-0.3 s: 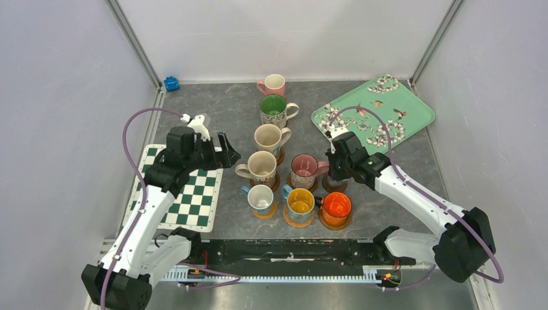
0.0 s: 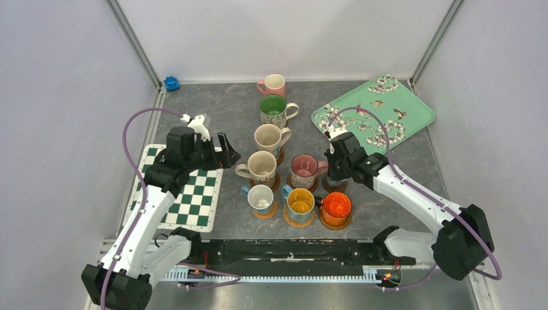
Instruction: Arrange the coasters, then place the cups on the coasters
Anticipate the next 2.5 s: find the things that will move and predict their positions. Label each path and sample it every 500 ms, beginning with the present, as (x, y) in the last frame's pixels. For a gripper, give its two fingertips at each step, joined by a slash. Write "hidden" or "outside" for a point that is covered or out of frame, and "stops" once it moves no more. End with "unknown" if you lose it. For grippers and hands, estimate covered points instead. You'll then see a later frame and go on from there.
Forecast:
robot's left gripper: (218, 158)/(239, 156) (217, 157)/(238, 155) (217, 156)/(238, 154) (221, 145)/(241, 146) (214, 145)/(233, 150) (211, 151)/(231, 156)
robot's right gripper: (329, 173)/(329, 173) (328, 175)/(329, 175) (324, 166)/(333, 164) (316, 152)/(340, 143) (332, 152)/(357, 145) (342, 150)/(367, 147)

